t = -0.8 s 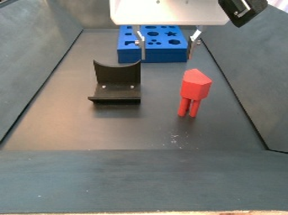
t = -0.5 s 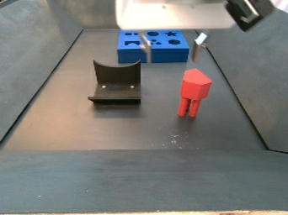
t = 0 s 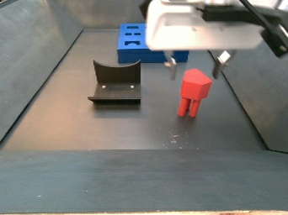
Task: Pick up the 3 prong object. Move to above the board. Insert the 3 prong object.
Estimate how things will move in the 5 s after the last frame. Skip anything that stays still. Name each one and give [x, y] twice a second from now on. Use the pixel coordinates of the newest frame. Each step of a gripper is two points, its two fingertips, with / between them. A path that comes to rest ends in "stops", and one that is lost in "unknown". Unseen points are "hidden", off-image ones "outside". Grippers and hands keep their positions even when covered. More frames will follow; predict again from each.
red three-prong object: [194, 92] [204, 93] [206, 92] [207, 93] [213, 83] [220, 70] [229, 51] [238, 26] [227, 7] [194, 0] hidden
gripper: [176, 79]/[213, 78] [188, 93]/[224, 90] [199, 92]/[216, 91] [201, 92]/[217, 91] [205, 91]/[222, 89] [214, 72]/[230, 70] [224, 45]/[242, 44] [236, 16]/[255, 15] outside outside outside

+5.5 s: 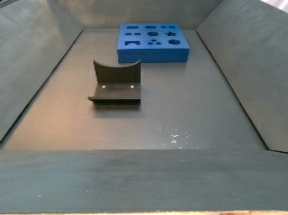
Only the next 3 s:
red three-prong object: hidden hidden [152, 1] [153, 10] [156, 18] [156, 24] [161, 29]
gripper: outside outside outside [148, 4]/[160, 5] [152, 13]/[164, 14] [151, 19]/[162, 22] [157, 25]/[169, 27]

